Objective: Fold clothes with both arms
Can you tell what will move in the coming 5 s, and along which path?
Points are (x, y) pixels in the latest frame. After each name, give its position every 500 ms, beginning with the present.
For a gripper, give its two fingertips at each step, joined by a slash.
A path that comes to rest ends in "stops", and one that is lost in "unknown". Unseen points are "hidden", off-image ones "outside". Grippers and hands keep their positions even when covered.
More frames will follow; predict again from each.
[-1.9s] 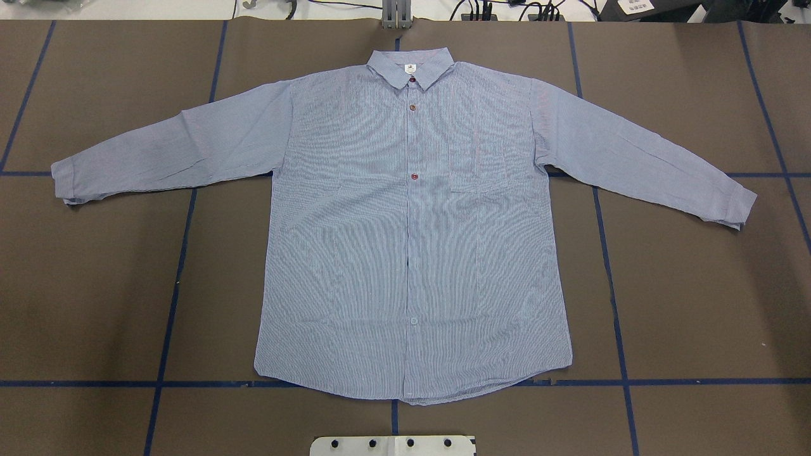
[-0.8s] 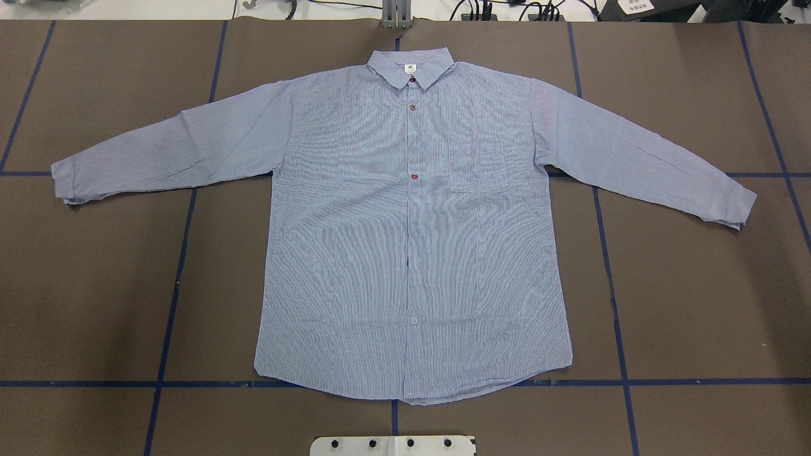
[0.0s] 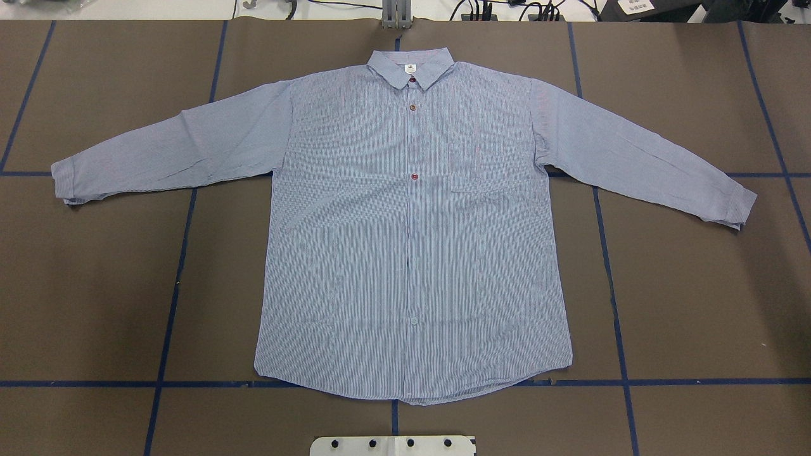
robot's right gripper: outside outside (797, 198)/outside (757, 202)/(798, 207) (740, 209)/(777, 212) (735, 217)/(762, 218) (729, 222)/(752, 223) (731, 223)/(749, 224) (735, 224)/(744, 224) (739, 223)/(740, 223) (738, 207)/(739, 207)

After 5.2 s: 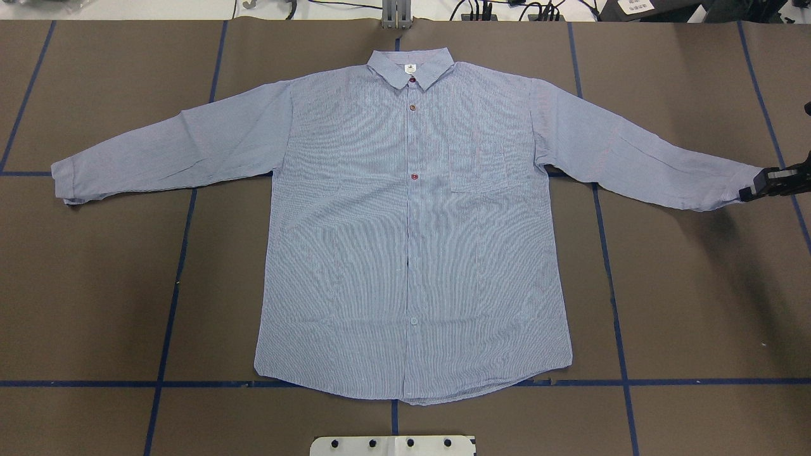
blue striped shirt: (411, 215) (407, 215) (396, 218) (390, 220) stops
robot's left gripper: outside outside outside outside outside outside outside outside outside (10, 166)/(51, 156) (37, 185)/(74, 172)
robot's right gripper: (743, 193)/(744, 193) (710, 144)/(710, 144) (591, 80)/(591, 80) (484, 52)/(484, 52) (415, 68)/(415, 68) (361, 119)/(361, 119) (328, 146)/(336, 145) (295, 146)/(339, 143) (319, 140)/(370, 137) (417, 132)/(469, 122) (522, 117)/(573, 103)

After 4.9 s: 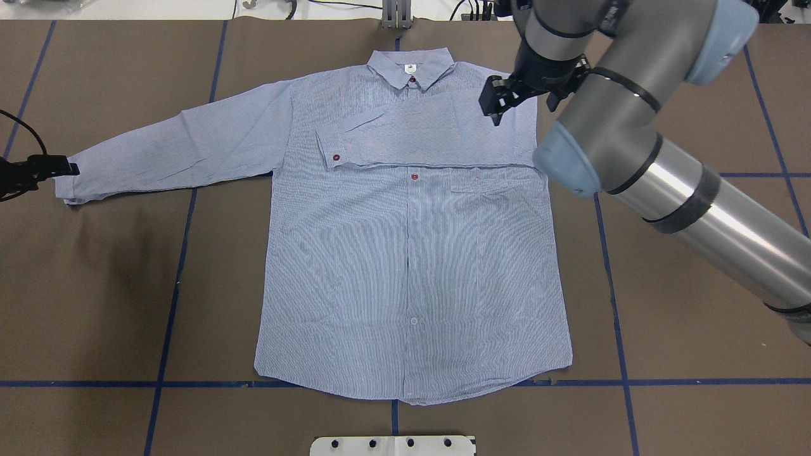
robot's left gripper: (37, 184)/(75, 171) (30, 186)/(66, 174) (31, 185)/(63, 175) (39, 183)/(66, 174) (50, 188)/(75, 180) (56, 187)/(74, 181) (58, 187)/(71, 183) (59, 187)/(67, 184) (68, 182)/(68, 182) (88, 177)/(89, 177) (139, 131)/(139, 131)
robot's right gripper: (510, 119)/(561, 105) (558, 112)/(609, 97) (564, 113)/(615, 98) (564, 114)/(615, 98) (567, 116)/(618, 100) (566, 116)/(617, 100) (566, 116)/(617, 101) (566, 117)/(617, 101) (567, 118)/(618, 102) (595, 136)/(646, 121) (620, 148)/(672, 134)

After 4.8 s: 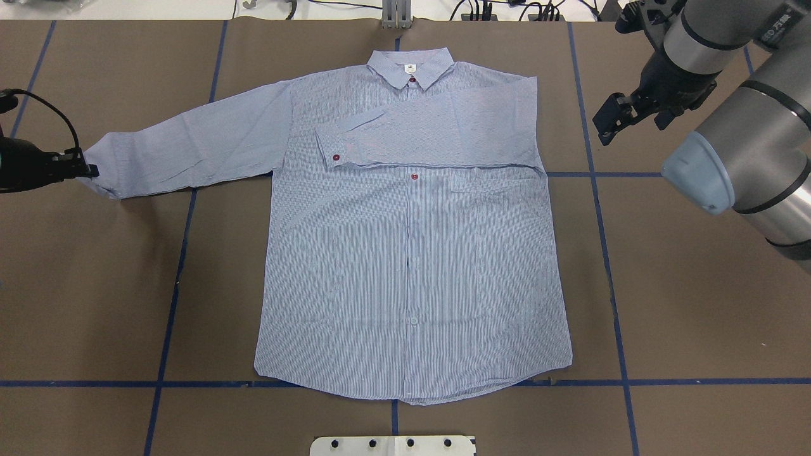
blue striped shirt: (389, 223) (395, 224) (406, 228) (412, 231) stops
robot's left gripper: (113, 155)/(113, 155) (186, 101)/(186, 101) (299, 78)/(299, 78) (387, 58)/(388, 58) (426, 52)/(426, 52) (443, 89)/(443, 89) (463, 144)/(464, 144) (478, 174)/(478, 174) (482, 173)/(504, 159) (448, 180)/(492, 157) (367, 188)/(415, 171)
robot's right gripper: (612, 143)/(664, 129) (629, 156)/(682, 143) (649, 168)/(702, 155) (656, 166)/(710, 154) (659, 164)/(714, 152) (660, 164)/(714, 152) (660, 164)/(714, 152) (660, 163)/(714, 152) (660, 164)/(714, 152) (654, 164)/(708, 155) (617, 186)/(669, 187)

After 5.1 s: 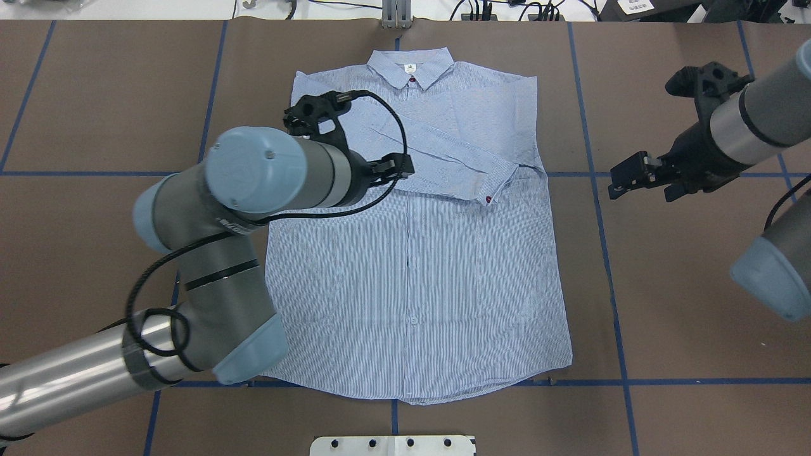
robot's left gripper: (354, 188)/(402, 173) (292, 190)/(343, 179) (280, 192)/(331, 182) stops
robot's right gripper: (611, 196)/(663, 198) (567, 273)/(619, 276) (538, 327)/(589, 328) (541, 337)/(590, 338) (539, 353)/(583, 353) (545, 362)/(578, 362) (549, 362)/(582, 363) (550, 364)/(580, 364) (553, 364)/(578, 364) (559, 364)/(574, 364) (564, 363)/(565, 363)

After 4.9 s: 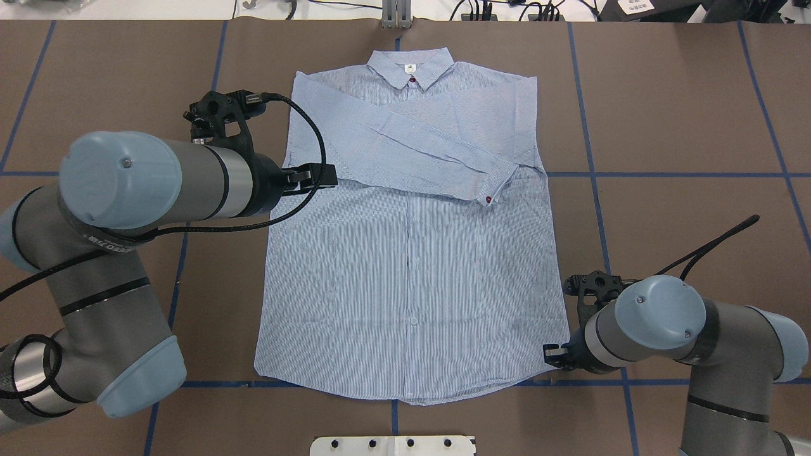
robot's left gripper: (279, 190)/(330, 180) (263, 206)/(314, 196) (246, 263)/(295, 252) (252, 322)/(301, 305) (255, 358)/(303, 341) (252, 360)/(298, 343) (250, 358)/(293, 343) (249, 358)/(284, 345) (252, 357)/(280, 347) (252, 357)/(277, 348) (252, 359)/(274, 351)
robot's right gripper: (564, 364)/(566, 364) (559, 356)/(560, 356) (555, 339)/(556, 339) (552, 331)/(553, 331) (550, 329)/(551, 329) (550, 326)/(551, 327) stops

